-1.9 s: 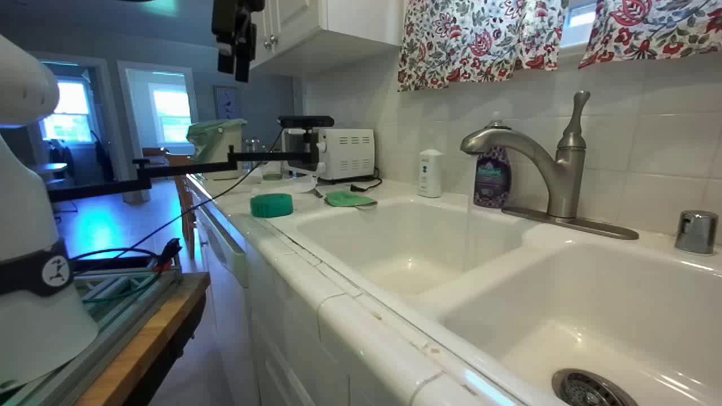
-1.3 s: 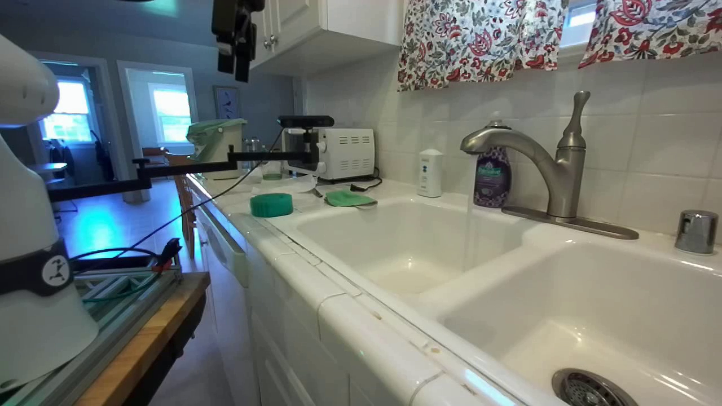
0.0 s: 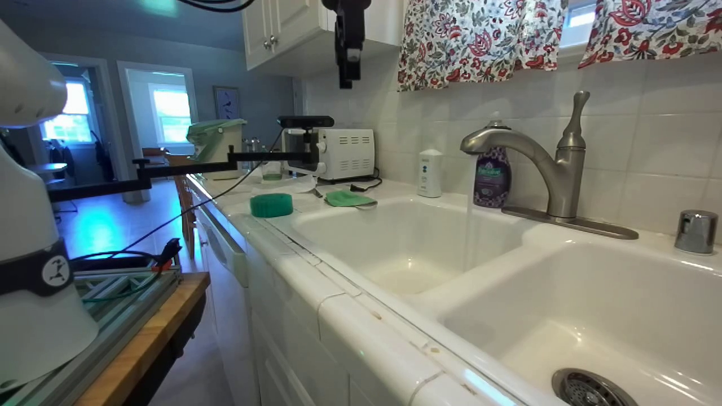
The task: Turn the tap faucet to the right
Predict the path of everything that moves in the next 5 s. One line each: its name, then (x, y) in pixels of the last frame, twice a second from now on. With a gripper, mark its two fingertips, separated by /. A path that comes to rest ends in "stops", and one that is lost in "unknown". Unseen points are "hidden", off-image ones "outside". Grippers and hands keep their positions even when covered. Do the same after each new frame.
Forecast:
gripper: (353, 80)/(346, 89) (419, 72)/(395, 83) (463, 69)/(433, 80) (480, 91)/(449, 97) (482, 91)/(451, 96) (497, 108)/(465, 111) (504, 120)/(472, 121) (503, 129)/(476, 128) (498, 135)/(476, 133) stops

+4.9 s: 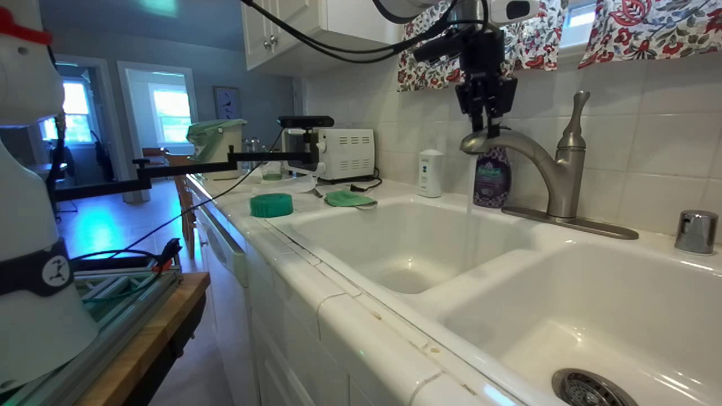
brushed metal faucet spout: (525, 150) (526, 150) (528, 151) (532, 151) (539, 152) (549, 154) (555, 155) stops
gripper: (495, 137)/(480, 136) (496, 137)/(482, 135) (498, 138)/(483, 136) (510, 137)/(492, 136) (523, 137)/(503, 137) (543, 137)/(520, 137) (571, 133)/(544, 134) (540, 125)/(521, 125) (504, 131)/(503, 131) (518, 144)/(517, 144) (530, 147)/(530, 147)

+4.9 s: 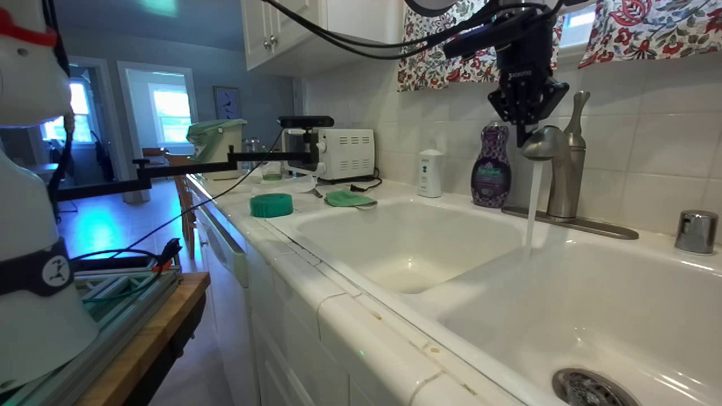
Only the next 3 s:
brushed metal faucet spout: (556, 155) (567, 156) (576, 157) stops
gripper: (526, 147)/(526, 147) (546, 148)/(546, 148) (562, 148)/(561, 148) (574, 147)/(573, 147) (527, 129)/(527, 129) (468, 87)/(467, 87) (454, 64)/(435, 71)

